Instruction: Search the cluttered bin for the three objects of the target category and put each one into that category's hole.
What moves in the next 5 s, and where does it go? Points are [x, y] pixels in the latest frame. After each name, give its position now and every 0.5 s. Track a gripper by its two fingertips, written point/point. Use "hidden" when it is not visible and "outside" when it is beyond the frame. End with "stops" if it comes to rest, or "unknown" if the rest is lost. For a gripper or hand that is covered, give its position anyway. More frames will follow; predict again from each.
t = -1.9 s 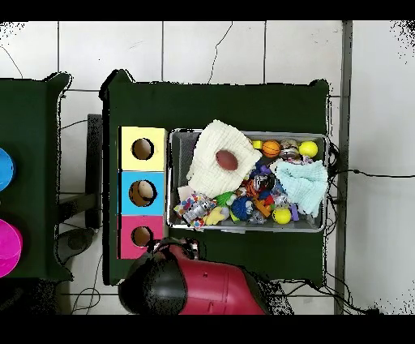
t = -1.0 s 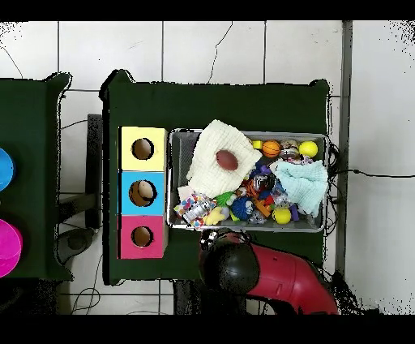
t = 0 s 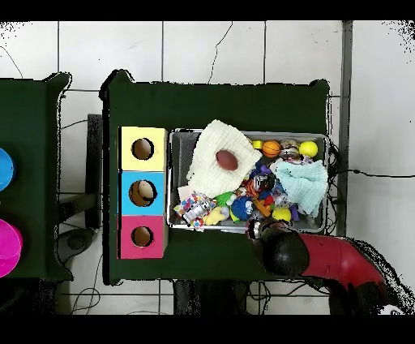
gripper: [261, 220]/[274, 219] [262, 212]/[275, 211] [267, 205]/[279, 204] [270, 200]/[283, 198] [270, 194]/[282, 192] [275, 188]/[288, 186] [278, 188]/[290, 186] [276, 191]/[289, 189] [275, 196]/[287, 193] stops

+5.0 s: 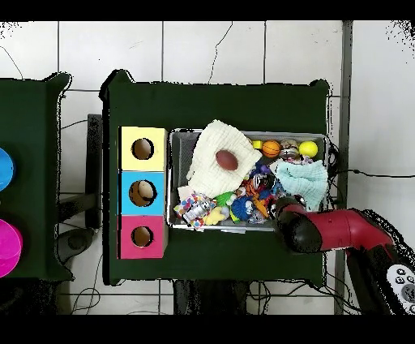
small blue and white snack packet: [279, 193] [279, 193] [280, 193] [279, 192] [278, 191] [276, 192] [276, 192] [276, 192] [276, 190] [278, 188] [279, 183]
gripper: [277, 198]/[289, 194] [278, 197]/[291, 194] [285, 196]/[298, 192] [281, 197]/[293, 194] [276, 199]/[288, 195] [274, 199]/[286, 195] [273, 198]/[285, 195] [277, 197]/[277, 197] [276, 197]/[276, 197] [279, 195]/[279, 195] [280, 192]/[280, 192]

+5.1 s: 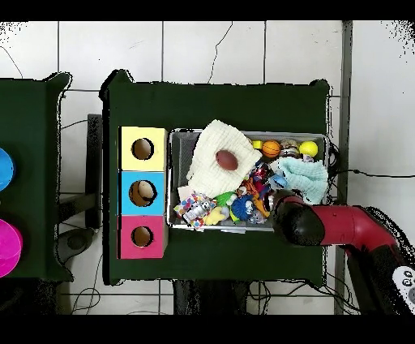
small blue and white snack packet: [279, 182] [276, 174] [262, 169] [248, 169] [235, 172] [218, 173] [194, 170] [176, 174] [161, 181] [149, 187] [143, 194]
gripper: [279, 189]/[279, 189] [275, 183]/[275, 183] [262, 177]/[262, 177] [247, 176]/[247, 176] [235, 182]/[235, 182] [216, 181]/[216, 181] [193, 180]/[193, 180] [175, 183]/[175, 183] [159, 194]/[159, 194] [148, 200]/[148, 200] [141, 210]/[141, 210]

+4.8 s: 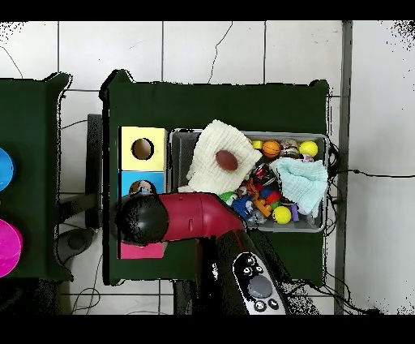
gripper: [144, 205]/[144, 205] [141, 213]/[141, 213] [142, 208]/[142, 208] [144, 201]/[144, 201] [142, 197]/[142, 197] [142, 193]/[142, 193] [142, 193]/[142, 193] [143, 192]/[143, 192] [143, 192]/[143, 192] [140, 190]/[146, 189] [143, 181]/[157, 179]

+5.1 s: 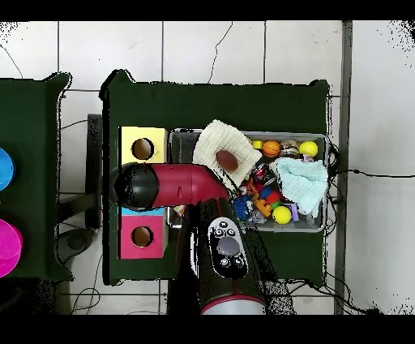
gripper: [144, 179]/[158, 177] [146, 177]/[159, 175] [154, 172]/[168, 171] [170, 164]/[184, 163] [186, 150]/[200, 150] [202, 145]/[216, 144] [206, 156]/[219, 155] [221, 169]/[234, 167] [245, 182]/[257, 181] [244, 190]/[257, 189] [241, 190]/[254, 189]

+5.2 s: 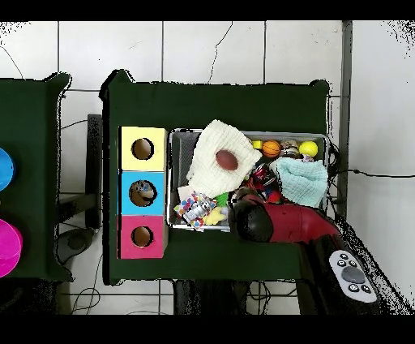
gripper: [242, 190]/[254, 189] [245, 192]/[257, 191] [249, 200]/[261, 199] [252, 211]/[265, 209] [248, 213]/[260, 211] [244, 215]/[255, 212] [246, 214]/[258, 211] [252, 214]/[264, 212] [256, 213]/[268, 210] [251, 214]/[263, 211] [246, 218]/[257, 216]

